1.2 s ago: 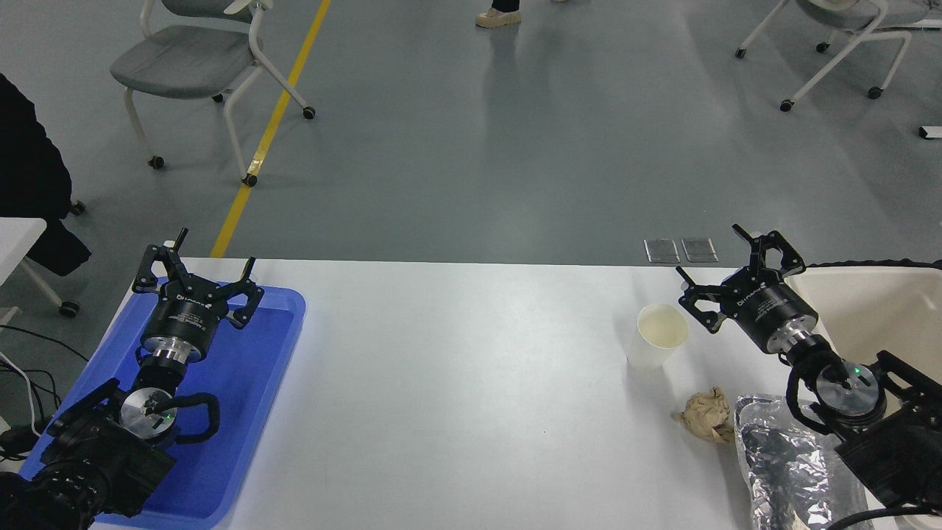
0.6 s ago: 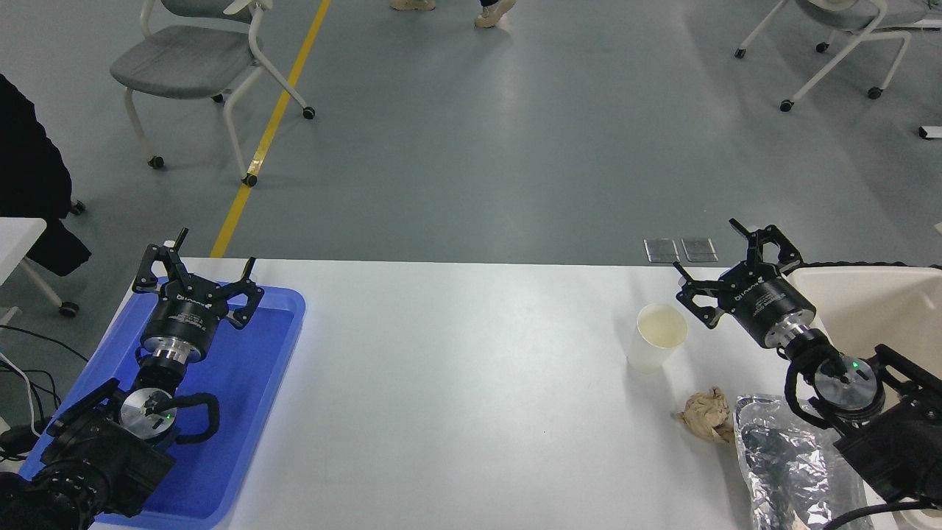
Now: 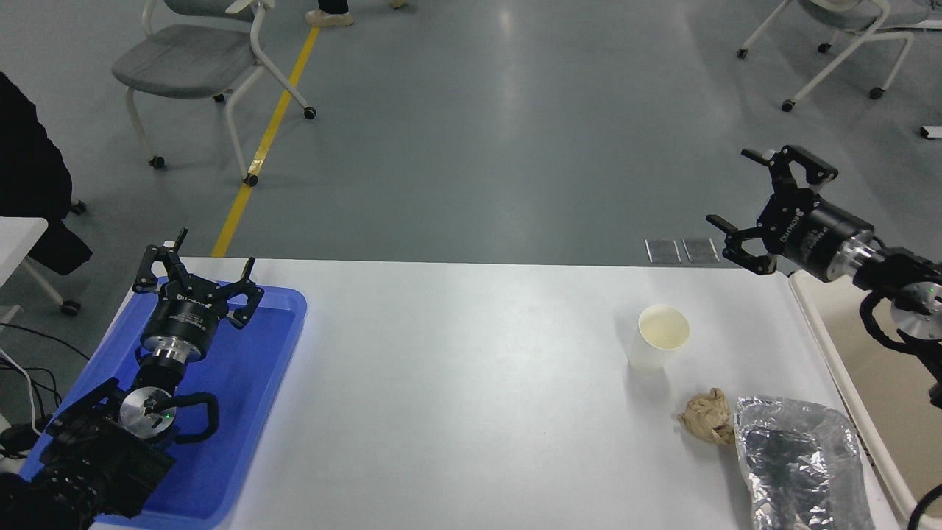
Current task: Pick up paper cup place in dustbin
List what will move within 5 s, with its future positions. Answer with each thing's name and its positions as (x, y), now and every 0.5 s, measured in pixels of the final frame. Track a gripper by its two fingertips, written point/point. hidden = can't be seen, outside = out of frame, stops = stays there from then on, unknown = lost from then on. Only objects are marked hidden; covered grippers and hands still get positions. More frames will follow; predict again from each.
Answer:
white paper cup: (656, 337) (656, 337) (656, 337) (656, 337) (656, 337) (656, 337) (656, 337) (656, 337) (656, 339) (660, 328) (679, 283)
robot's right gripper: (741, 157)/(706, 216) (711, 203)/(738, 254) (740, 306)/(814, 311) (729, 334)/(817, 340) (724, 335)/(815, 346) (698, 285)/(774, 290) (666, 300)/(728, 303) (660, 327)/(716, 333) (682, 342)/(691, 343) (683, 334)/(683, 334) (709, 281)/(709, 281)

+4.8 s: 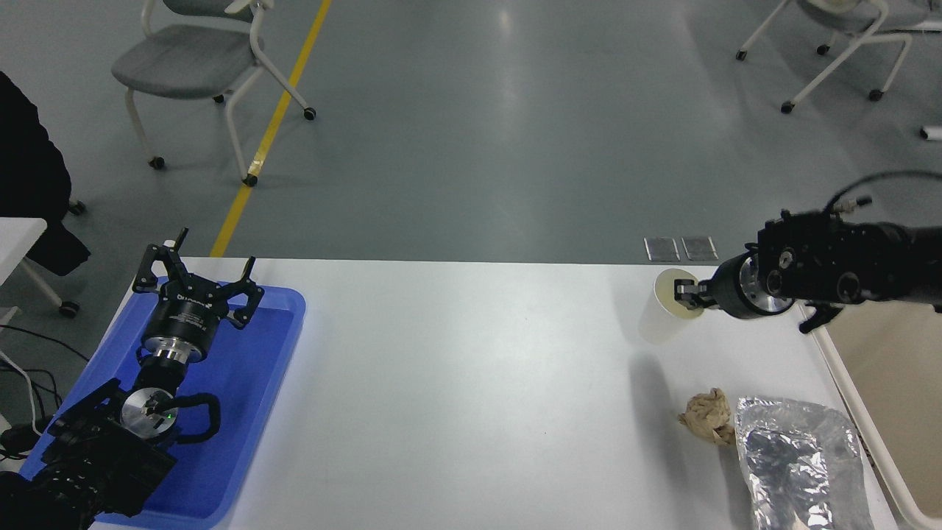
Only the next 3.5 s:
white paper cup: (668, 305) (693, 254) (739, 243) (911, 250) hidden (927, 355) (911, 376) hidden
robot's right gripper: (692, 309)/(692, 309) (721, 250)/(721, 250) (793, 233)/(793, 233) outside outside outside (913, 362)/outside (877, 296)/outside

